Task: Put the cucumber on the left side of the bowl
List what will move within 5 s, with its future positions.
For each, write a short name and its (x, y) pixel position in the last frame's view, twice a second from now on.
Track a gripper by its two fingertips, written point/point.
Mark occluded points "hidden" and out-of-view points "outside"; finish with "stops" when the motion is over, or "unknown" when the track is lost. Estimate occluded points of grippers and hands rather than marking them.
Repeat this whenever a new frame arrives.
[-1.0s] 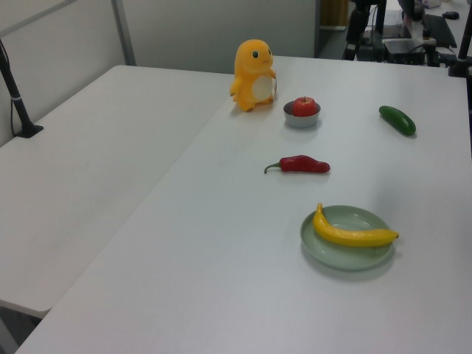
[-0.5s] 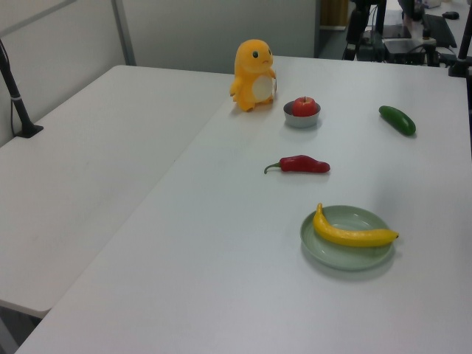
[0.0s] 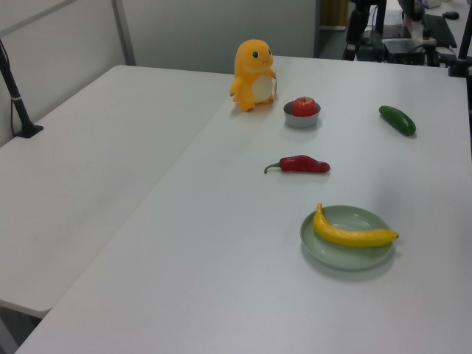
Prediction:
gripper: (354, 51)/(349, 61) (353, 51)/(349, 61) (351, 51)/(354, 62) (351, 52)/(357, 63) (352, 53)/(359, 64) (350, 60)/(357, 71) (350, 67)/(356, 79) (369, 61)/(369, 75) (405, 66)/(397, 77) (416, 93)/(402, 105) (409, 107)/(393, 118)

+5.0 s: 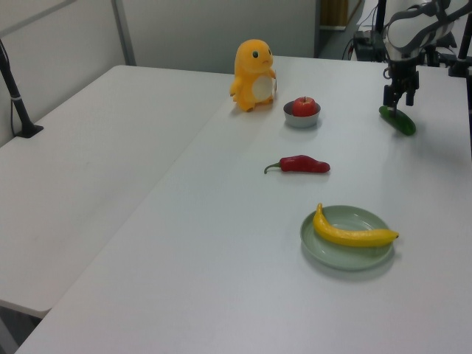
green cucumber: (398, 120) (398, 120) (394, 119) (365, 103) (336, 108) (314, 116) (309, 127) stops
gripper: (409, 106)/(393, 117) (407, 112)/(394, 122) (402, 117)/(395, 122) (373, 101)/(367, 106) (338, 104)/(335, 110) (319, 113)/(318, 121) (314, 122)/(313, 130) (314, 117)/(313, 130) (310, 100)/(307, 116) (329, 64)/(322, 77) (367, 23)/(355, 31)

